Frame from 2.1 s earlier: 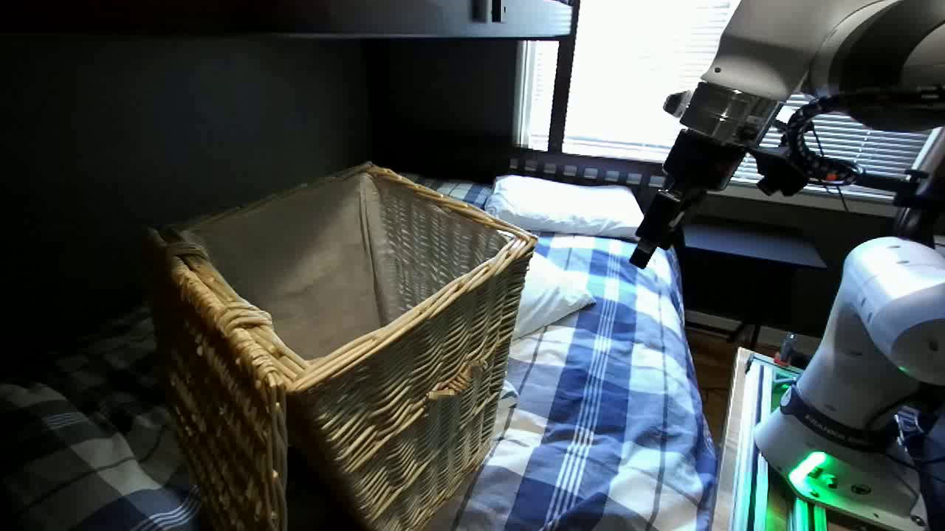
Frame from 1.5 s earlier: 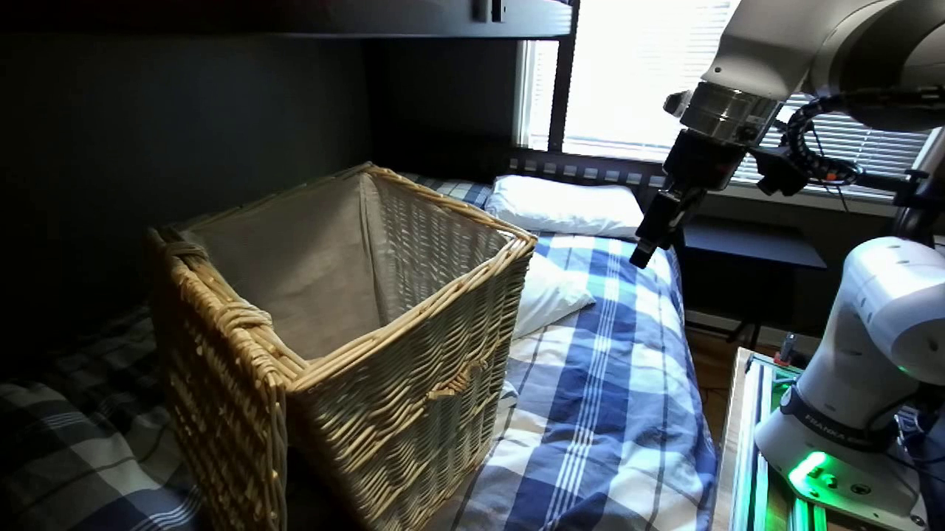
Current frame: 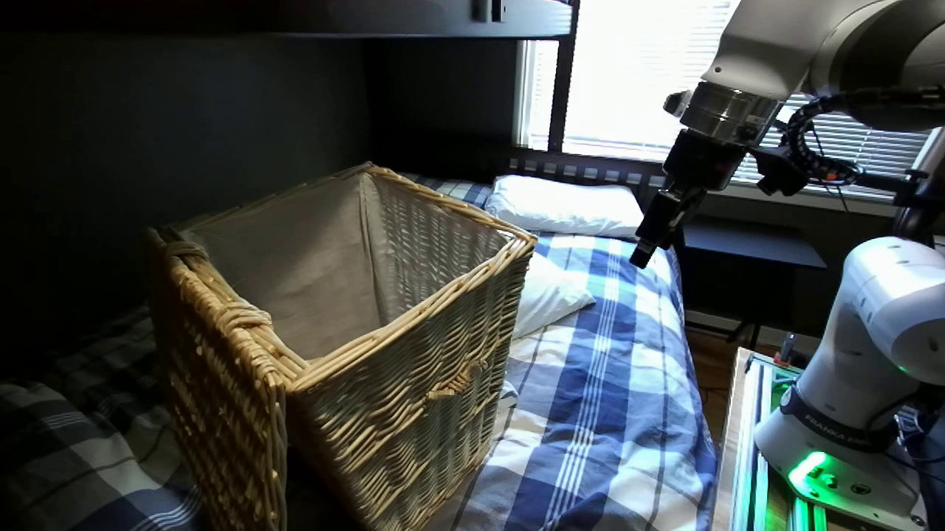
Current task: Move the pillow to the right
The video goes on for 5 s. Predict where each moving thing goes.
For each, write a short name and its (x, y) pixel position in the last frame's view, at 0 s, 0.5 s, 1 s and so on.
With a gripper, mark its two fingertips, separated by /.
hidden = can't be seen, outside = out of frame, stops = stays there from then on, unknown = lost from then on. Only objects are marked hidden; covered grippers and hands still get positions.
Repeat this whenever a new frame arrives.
gripper: (657, 247)/(636, 265) (651, 242)/(628, 255) (616, 225)/(595, 219) (602, 241)/(589, 237) (600, 241)/(587, 238) (600, 241)/(587, 237) (590, 240)/(578, 235) (577, 243)/(566, 238) (568, 242)/(556, 240) (559, 251)/(549, 250) (558, 253)/(547, 252)

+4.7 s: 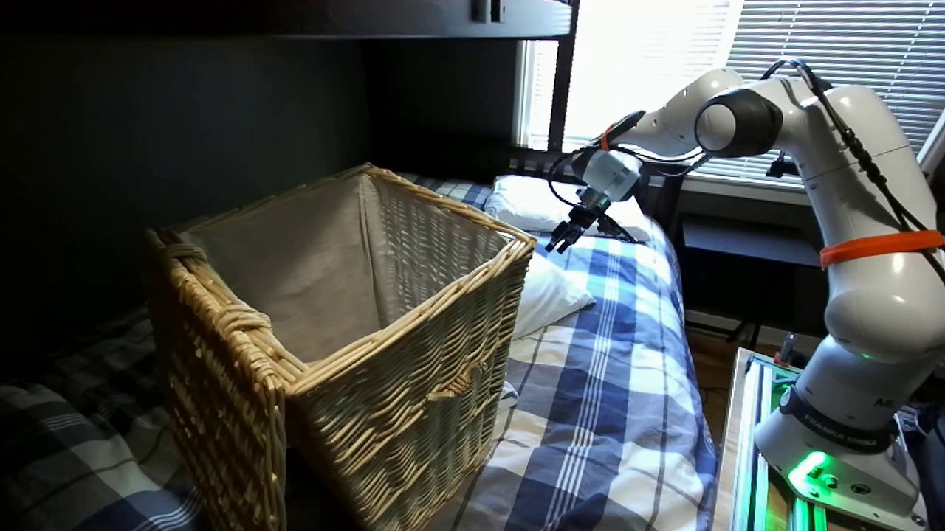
white pillow: (505, 291) (505, 291) (505, 291) (505, 291) (505, 291) (505, 289) (504, 287) (503, 283) (512, 268) (534, 256) (553, 247)
gripper: (559, 253)/(549, 252) (558, 253)/(547, 252) (559, 255)/(549, 253) (557, 263)/(547, 261) (552, 271)/(542, 265) (541, 274)/(533, 266) (534, 268)/(531, 264) (532, 256)/(530, 253) (542, 228)/(541, 225) (569, 212)/(568, 209) (600, 201)/(599, 197)

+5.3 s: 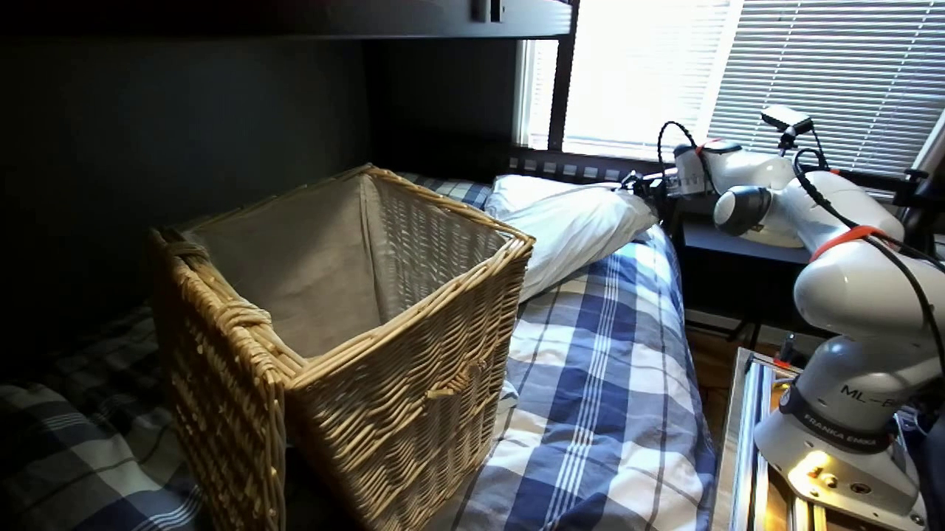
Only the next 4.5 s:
gripper: (613, 197)/(612, 193) (622, 193)/(620, 187) (598, 201)/(591, 185) (596, 205)/(582, 194) (603, 190)/(584, 188) (611, 186)/(590, 192) (595, 199)/(576, 209) (597, 200)/(582, 211) (601, 208)/(590, 219) (599, 226)/(594, 238)

